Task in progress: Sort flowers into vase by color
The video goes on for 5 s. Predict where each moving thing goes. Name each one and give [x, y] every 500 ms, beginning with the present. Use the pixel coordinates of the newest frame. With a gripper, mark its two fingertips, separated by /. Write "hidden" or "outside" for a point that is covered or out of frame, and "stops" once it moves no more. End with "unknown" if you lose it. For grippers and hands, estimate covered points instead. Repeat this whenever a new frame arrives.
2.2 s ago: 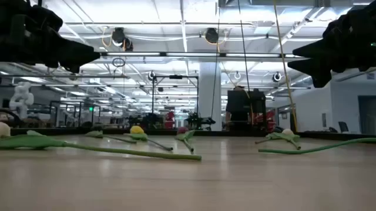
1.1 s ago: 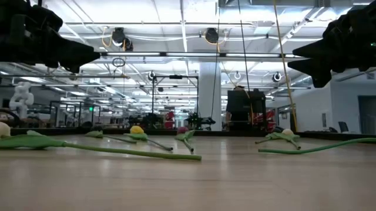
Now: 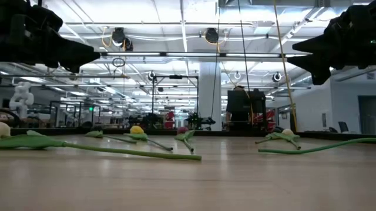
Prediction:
peach flower with green stem: [290, 138] [290, 138] [290, 138] [290, 138] [290, 138] [290, 138] [289, 139] [289, 139] [287, 132] [280, 91] [282, 37]
robot's right gripper: [293, 48]/[288, 59] [288, 45]/[285, 61] [272, 49]/[276, 59] [263, 75]/[275, 79] [266, 88]/[280, 93] [275, 114]/[292, 116] [284, 140]/[301, 139] [283, 144]/[294, 144] [284, 140]/[285, 140] [268, 86]/[268, 86] [259, 15]/[259, 15]

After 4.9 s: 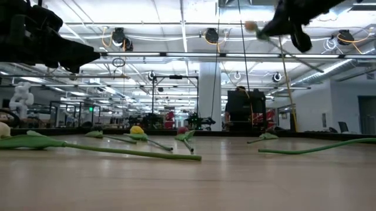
peach flower with green stem: [276, 43] [307, 10] hidden hidden hidden hidden hidden hidden hidden hidden hidden
robot's right gripper: [258, 31]/[258, 31] outside outside outside outside outside outside outside outside outside outside

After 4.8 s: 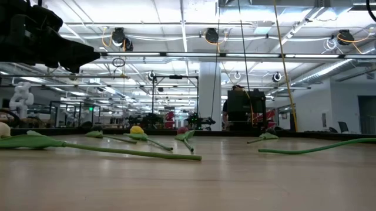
robot's left gripper: [99, 56]/[93, 51] [99, 56]/[93, 51] [99, 56]/[93, 51] [99, 56]/[93, 51] [99, 56]/[93, 51] [99, 56]/[93, 51] [99, 56]/[93, 51] [100, 55]/[93, 49] [100, 59]/[96, 47] [104, 59]/[105, 48] [130, 53]/[136, 44]
robot's right gripper: outside outside outside outside outside outside outside outside [231, 23]/[231, 23] [267, 63]/[267, 63] [273, 91]/[273, 91]

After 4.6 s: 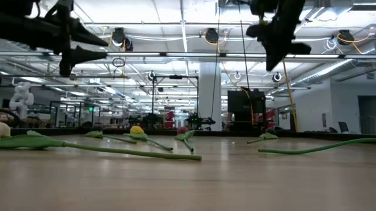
dark flower with green stem: [105, 135] [105, 135] [105, 135] [105, 135] [105, 135] [108, 134] [114, 112] [121, 85] [127, 58] [99, 7] hidden
robot's left gripper: [107, 55]/[109, 44] [135, 54]/[142, 46] [124, 89]/[136, 85] [95, 106]/[109, 105] [89, 119]/[103, 120] [91, 133]/[104, 133] [88, 136]/[102, 136] [93, 135]/[94, 135] [126, 75]/[127, 75] outside outside
robot's right gripper: [268, 73]/[268, 73] [275, 88]/[275, 88] [285, 80]/[285, 80] [290, 81]/[290, 81] [292, 81]/[292, 81] [295, 78]/[295, 78] [296, 77]/[296, 77] stops

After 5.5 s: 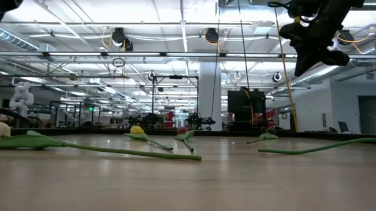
robot's right gripper: [296, 75]/[296, 75] [296, 74]/[296, 74] [292, 71]/[292, 71] [288, 69]/[288, 69] [288, 69]/[288, 69] [283, 67]/[283, 67] [278, 63]/[278, 63] stops

